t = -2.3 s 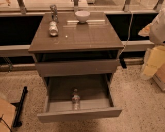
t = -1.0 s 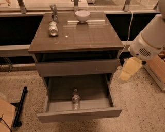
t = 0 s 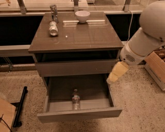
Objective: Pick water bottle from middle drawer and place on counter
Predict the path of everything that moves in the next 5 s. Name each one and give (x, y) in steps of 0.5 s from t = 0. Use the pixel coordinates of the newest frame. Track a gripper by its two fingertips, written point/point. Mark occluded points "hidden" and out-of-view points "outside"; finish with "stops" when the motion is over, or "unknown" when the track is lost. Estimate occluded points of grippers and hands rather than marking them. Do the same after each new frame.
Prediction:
robot gripper with yellow fingers: (109, 82)/(124, 57) (98, 84)/(114, 62) (87, 85)/(104, 68) (86, 85)/(105, 70) (83, 86)/(104, 75) (81, 87)/(104, 80) (79, 87)/(104, 84) (77, 88)/(102, 87) (74, 91)/(97, 92) (70, 94)/(93, 96) (69, 95)/(89, 99)

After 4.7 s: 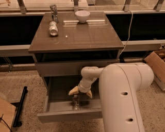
clear plastic water bottle: (76, 100) (76, 100) (76, 100) (78, 100) (78, 99) (83, 97) (92, 95) (101, 89) (109, 77) (117, 52) (117, 38)
robot gripper with yellow fingers: (69, 94)/(92, 98) (69, 96)/(88, 100) (71, 98)/(83, 101) (73, 98)/(82, 100) (74, 97)/(82, 99) (80, 94)/(87, 96) (88, 91)/(97, 93) (96, 86)/(106, 88) (104, 75)/(114, 75) (110, 51)/(121, 49) (110, 38)/(120, 35)

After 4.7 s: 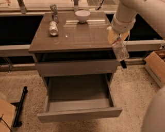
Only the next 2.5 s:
clear plastic water bottle: (118, 45) (116, 35) (113, 30) (108, 29) (99, 31) (90, 33)
robot gripper with yellow fingers: (111, 44)/(122, 41) (109, 34)/(120, 31) (106, 29)/(117, 27) (101, 28)/(111, 26) (92, 30)/(102, 28) (83, 32)/(92, 29)

